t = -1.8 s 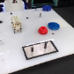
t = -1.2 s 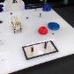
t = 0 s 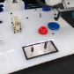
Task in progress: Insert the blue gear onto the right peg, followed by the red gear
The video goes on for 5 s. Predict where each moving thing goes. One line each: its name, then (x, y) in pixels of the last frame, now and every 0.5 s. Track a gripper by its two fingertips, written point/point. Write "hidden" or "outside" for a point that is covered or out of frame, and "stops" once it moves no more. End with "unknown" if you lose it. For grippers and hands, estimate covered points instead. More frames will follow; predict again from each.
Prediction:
blue gear: (54, 26) (54, 26) (54, 26) (54, 26) (55, 25) (57, 23) (58, 21) (56, 22) (54, 27) (51, 35) (48, 41)
robot gripper: (57, 20)/(72, 18) (52, 27)/(69, 24) (49, 28)/(65, 26) (49, 28)/(62, 26) (50, 27)/(61, 25) (51, 25)/(63, 23) (51, 23)/(65, 21) (49, 25)/(63, 22) (46, 30)/(62, 27) (43, 39)/(59, 36) (40, 44)/(56, 41)

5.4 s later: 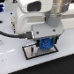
blue gear: (46, 43) (46, 47) stops
red gear: hidden hidden hidden (43, 30) (43, 30) (43, 30) (43, 30) (43, 30) (43, 30) (45, 28) (49, 25)
robot gripper: (39, 46)/(55, 43) (38, 49)/(54, 46) (38, 45)/(56, 42) (38, 41)/(59, 37) (37, 38)/(58, 34) (36, 36)/(56, 32) (35, 33)/(53, 30) (34, 34)/(52, 31) (37, 33)/(51, 31) (41, 31)/(50, 29) (43, 28)/(54, 26)

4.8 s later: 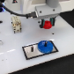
red gear: (47, 25) (50, 26) (52, 31) (52, 37) (50, 40) (49, 41) (48, 41) (48, 40) (49, 38) (48, 41) (46, 45)
robot gripper: (43, 28)/(52, 26) (45, 29)/(56, 27) (46, 35)/(58, 32) (46, 41)/(58, 38) (44, 44)/(56, 41) (43, 44)/(55, 42) (43, 45)/(54, 43) (42, 44)/(54, 42) (43, 41)/(55, 39) (42, 44)/(54, 42) (41, 48)/(52, 46)

